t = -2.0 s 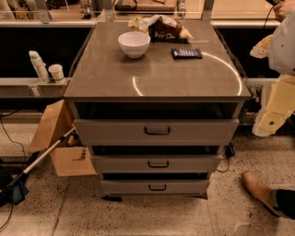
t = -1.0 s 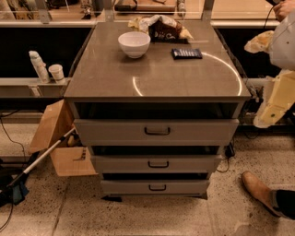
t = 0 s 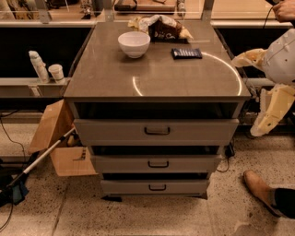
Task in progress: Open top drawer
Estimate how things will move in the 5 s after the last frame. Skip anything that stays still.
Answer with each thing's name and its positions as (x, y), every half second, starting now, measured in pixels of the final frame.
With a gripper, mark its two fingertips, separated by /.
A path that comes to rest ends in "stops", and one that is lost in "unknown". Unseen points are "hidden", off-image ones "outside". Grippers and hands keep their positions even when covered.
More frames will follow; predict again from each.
robot gripper with yellow fingers: (233, 63)/(253, 133) (222, 64)/(240, 130) (217, 67)/(230, 130) (217, 82)/(228, 140) (217, 88)/(226, 145) (214, 91)/(220, 148) (214, 95)/(217, 152) (213, 96)/(214, 153) (212, 99)/(213, 155) (212, 101)/(212, 157) (212, 108)/(210, 165)

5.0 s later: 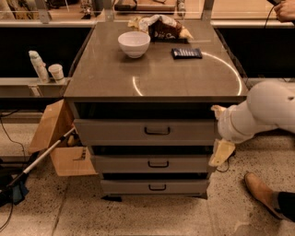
gray top drawer: (157, 125) (157, 125) (157, 125) (157, 125) (157, 125) (157, 126) (157, 127) (156, 129) (157, 136) (157, 143) (157, 143)
robot gripper with yellow fingers: (212, 108)/(210, 165) (208, 111)/(204, 164) (204, 109)/(201, 161) (201, 108)/(200, 156) (200, 111)/(199, 153) (198, 116)/(196, 142) (199, 118)/(196, 135) (198, 121)/(196, 137) (201, 137)/(198, 152) (203, 150)/(200, 165) (203, 149)/(200, 164)

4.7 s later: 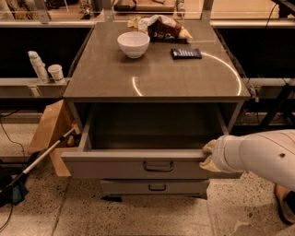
gray top drawer: (157, 143) (157, 143) (157, 141) (157, 140) (157, 140) (157, 140) (157, 140) (157, 141) (157, 144) (158, 149) (158, 153)
robot gripper with yellow fingers: (203, 150)/(200, 165) (203, 149)/(200, 163) (206, 138)/(201, 163) (215, 118)/(205, 166) (218, 114)/(207, 157) (212, 127)/(208, 143) (206, 133)/(204, 138) (200, 135)/(199, 140) (196, 141)/(195, 146) (201, 150)/(200, 156) (205, 158)/(205, 164)

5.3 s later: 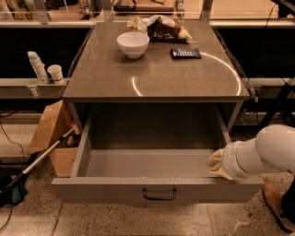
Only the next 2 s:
gray top drawer: (158, 155) (158, 158) (159, 159) (159, 162) (159, 171)
robot gripper with yellow fingers: (208, 162)/(208, 169) (210, 166)/(210, 172) (211, 168)/(211, 174) (212, 159)/(211, 183) (218, 141)/(215, 204)

